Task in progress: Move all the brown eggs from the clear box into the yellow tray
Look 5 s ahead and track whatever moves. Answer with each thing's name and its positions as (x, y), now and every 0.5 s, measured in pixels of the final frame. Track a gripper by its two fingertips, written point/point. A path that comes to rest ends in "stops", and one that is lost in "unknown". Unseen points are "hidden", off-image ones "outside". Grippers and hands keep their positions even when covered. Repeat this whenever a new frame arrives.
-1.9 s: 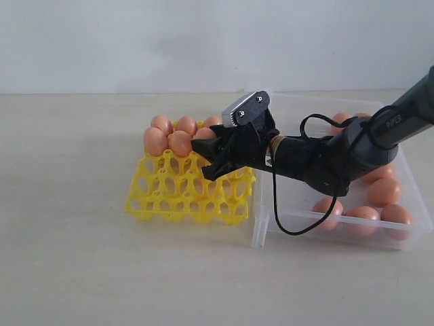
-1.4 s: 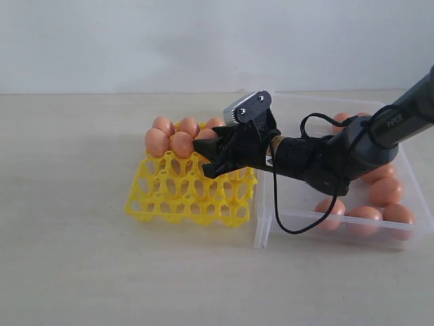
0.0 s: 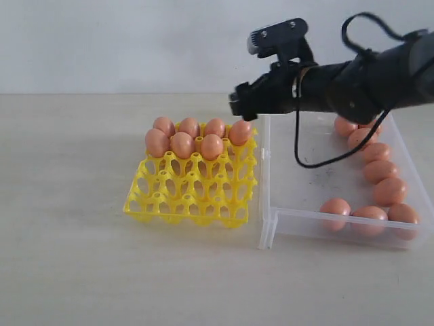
brown egg: (389, 192) (390, 192) (391, 192) (392, 192) (393, 193) hidden (360, 183) hidden (258, 122) (243, 134) (238, 133)
brown egg: (346, 125) (346, 125) (346, 125) (346, 125) (344, 125) (338, 123) hidden (334, 127) hidden (342, 126) (340, 125)
brown egg: (380, 172) (381, 172) (381, 172) hidden hidden (372, 172) (371, 170) (369, 172) hidden hidden hidden
brown egg: (369, 221) (369, 221) (369, 221) (370, 221) (369, 222) (368, 222) (364, 219) (364, 219) (364, 218) (363, 219) (358, 219)
brown egg: (403, 221) (403, 221) (403, 221) (403, 221) (404, 222) (404, 226) (399, 226) (398, 226) (398, 226) (397, 226) (393, 227)
robot's right gripper: (234, 100)/(271, 85) (333, 141)/(377, 124) (377, 203)/(411, 175) (381, 201)/(398, 167) (392, 202)/(393, 175) (391, 217)/(389, 190) (292, 166)/(309, 156) (292, 124)/(315, 118) (237, 128)/(254, 118) (226, 140)/(241, 131) (220, 141)/(235, 130)

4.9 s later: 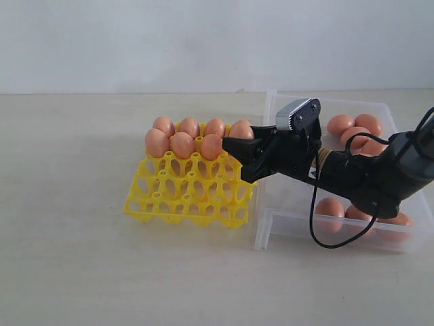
clear plastic box: (342, 172) (334, 171) (344, 174) (344, 174) (344, 174) (344, 174) (344, 174) (356, 173) (360, 173) stops
brown egg: (241, 134) (225, 129) (249, 137) (244, 132) (237, 135) (236, 134) (230, 136) (233, 139) (235, 140) (236, 143) (237, 147)
brown egg: (355, 138) (352, 139) (358, 139) (358, 139) (357, 139) (357, 139) (357, 139) (364, 138) (369, 137) hidden hidden
brown egg: (340, 125) (339, 126) (342, 126) (342, 126) (342, 127) (342, 127) (342, 127) (348, 126) (353, 126) stops
brown egg: (368, 125) (364, 126) (368, 126) (368, 126) (368, 126) (368, 126) (368, 126) (373, 125) (377, 124) stops
brown egg: hidden hidden hidden hidden (380, 198) (382, 196) (390, 189) (398, 185) (404, 184) (407, 183) (408, 183)
brown egg: (330, 214) (321, 213) (336, 217) (338, 217) (338, 217) (338, 217) (338, 217) (348, 219) (358, 218) (361, 218) (361, 217)
brown egg: (360, 219) (351, 219) (367, 221) (369, 222) (369, 222) (369, 222) (368, 222) (377, 220) (387, 220) (392, 220) (392, 219)
brown egg: (395, 227) (385, 227) (403, 229) (403, 229) (403, 229) (403, 229) (403, 229) (412, 226) (420, 225) (424, 225) (424, 225)
robot's right gripper: (225, 142)/(239, 132) (210, 135)/(227, 125) (231, 143)/(247, 134) (222, 138)/(239, 128) (222, 141)/(240, 131) (223, 142)/(241, 133) (215, 141)/(232, 131) (215, 147)/(234, 136) (224, 144)/(244, 135) (220, 151)/(238, 142) (217, 151)/(245, 138)

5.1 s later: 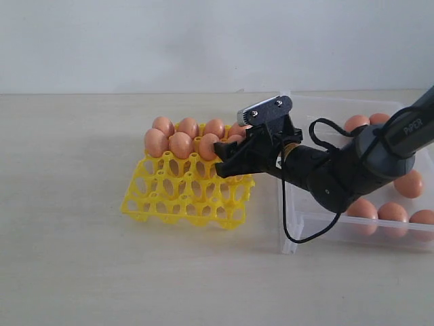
clear plastic box: (363, 172) (372, 172) stops
brown egg: hidden hidden hidden hidden (380, 139) (379, 137) (372, 134) (357, 121) (323, 106) (260, 131) (175, 134)
brown egg: (357, 126) hidden hidden hidden (364, 126) (360, 123) (349, 122) (335, 122) (332, 122) (338, 126) hidden
brown egg: (380, 124) hidden hidden hidden (390, 126) (390, 126) (390, 126) (390, 126) hidden (386, 126) (388, 126)
brown egg: (408, 183) (417, 183) stops
brown egg: (361, 217) (372, 217) stops
brown egg: (393, 219) (402, 220) stops
robot's right gripper: (220, 148)/(248, 135) (232, 95)/(265, 82) (347, 138)/(352, 137) (365, 137)/(396, 142) (379, 128)/(407, 138) (367, 130)/(393, 141) (369, 130)/(392, 135) (357, 124)/(379, 124) (321, 101)/(337, 100) (260, 134)/(273, 127) (171, 137)/(183, 122)

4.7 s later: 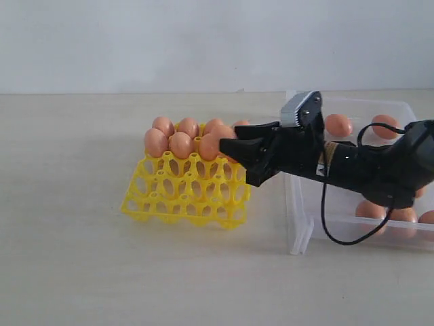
yellow egg tray: (191, 178) (191, 178) (191, 178) (191, 177) (192, 175) (194, 170) (195, 166) stops
brown egg: (237, 148) hidden hidden hidden (237, 143) (238, 140) (239, 137) hidden hidden hidden hidden
brown egg: (223, 140) (144, 130) (140, 150) (142, 157) (145, 158) (150, 155) (154, 152) stops
brown egg: (338, 126) hidden hidden hidden hidden hidden (368, 128) stops
brown egg: (156, 143) (156, 143) (156, 143) (155, 142) (156, 142) (158, 138) (160, 134) stops
robot's right gripper: (221, 144)/(233, 133) (144, 137)/(158, 122) (147, 164)/(161, 151) (140, 163)/(155, 151) (144, 165)/(159, 153) (147, 167)/(162, 154) (143, 175)/(169, 152) (154, 166)/(177, 146) (145, 137)/(145, 137) (154, 151)/(154, 151) (154, 162)/(154, 162)

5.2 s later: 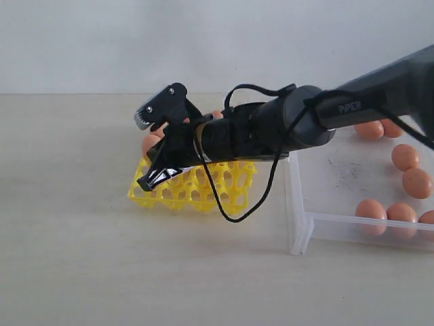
clear plastic box: (370, 172) (370, 172) (370, 172) (370, 172) (370, 172) (370, 172) (370, 172) (370, 172) (369, 170) (366, 166) (363, 163)
brown egg: (368, 128) (368, 128) (368, 128) (368, 128) (368, 128) (370, 128) (370, 128) (370, 129) (353, 122) (325, 111) (296, 100)
brown egg: (390, 126) (390, 126) (390, 126) (390, 126) (390, 126) (390, 126) (390, 126) (391, 126) (389, 124) (384, 121) (378, 118)
brown egg: (371, 217) (371, 217) (371, 217) (371, 217) (371, 217) (371, 217) (371, 217) (371, 217) (370, 214) (368, 209) (367, 204)
brown egg: (401, 220) (401, 220) (401, 220) (401, 220) (401, 220) (401, 220) (401, 220) (401, 220) (400, 217) (398, 211) (396, 205)
brown egg: (431, 225) (431, 225) (431, 225) (431, 225) (431, 225) (431, 225) (431, 225) (431, 225) (430, 221) (427, 214) (425, 208)
robot's right gripper: (152, 155)/(152, 155) (196, 106)/(196, 106) (353, 25)/(353, 25) (407, 31)/(407, 31) (364, 88)/(364, 88) (341, 137)/(380, 124) (354, 132)/(379, 114) (355, 136)/(376, 118) (329, 125)/(348, 119) (336, 112)/(358, 110) (284, 91)/(302, 88)

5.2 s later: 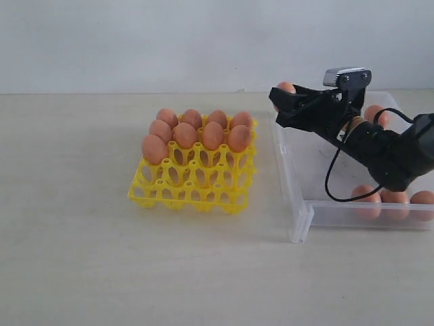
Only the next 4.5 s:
brown egg: (285, 96) (201, 120) (175, 143) (178, 145) (177, 144) (177, 148) (179, 148) (181, 147) (183, 148) (187, 149)
robot's right gripper: (272, 92)/(288, 89) (162, 131)/(178, 119) (163, 142)/(179, 133) (166, 149)/(183, 138) (165, 150)/(182, 140) (166, 152)/(184, 142) (163, 154)/(187, 139) (169, 128)/(181, 121) (188, 152)/(188, 152) (185, 165)/(185, 165)

